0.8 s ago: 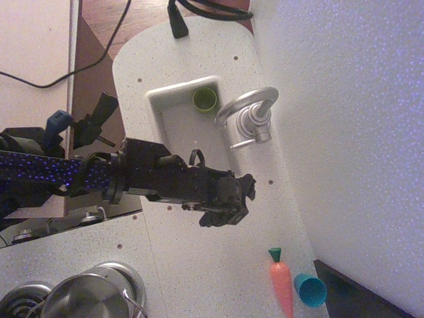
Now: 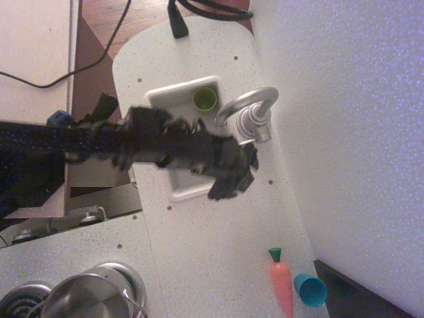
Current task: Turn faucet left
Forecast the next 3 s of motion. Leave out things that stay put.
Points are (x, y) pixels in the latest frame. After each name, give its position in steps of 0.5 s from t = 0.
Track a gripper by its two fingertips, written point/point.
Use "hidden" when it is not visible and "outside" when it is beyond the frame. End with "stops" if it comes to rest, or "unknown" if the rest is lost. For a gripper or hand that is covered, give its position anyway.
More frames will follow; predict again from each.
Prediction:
silver faucet: (250, 105) (250, 105) (250, 105) (249, 93) (249, 93) (258, 83) (264, 77)
black robot gripper: (256, 171)/(256, 151) (241, 158)/(241, 141) (227, 146)/(225, 131) (207, 129)/(198, 108) (202, 143)/(193, 120) (235, 97)/(225, 75) (254, 69)/(245, 48)

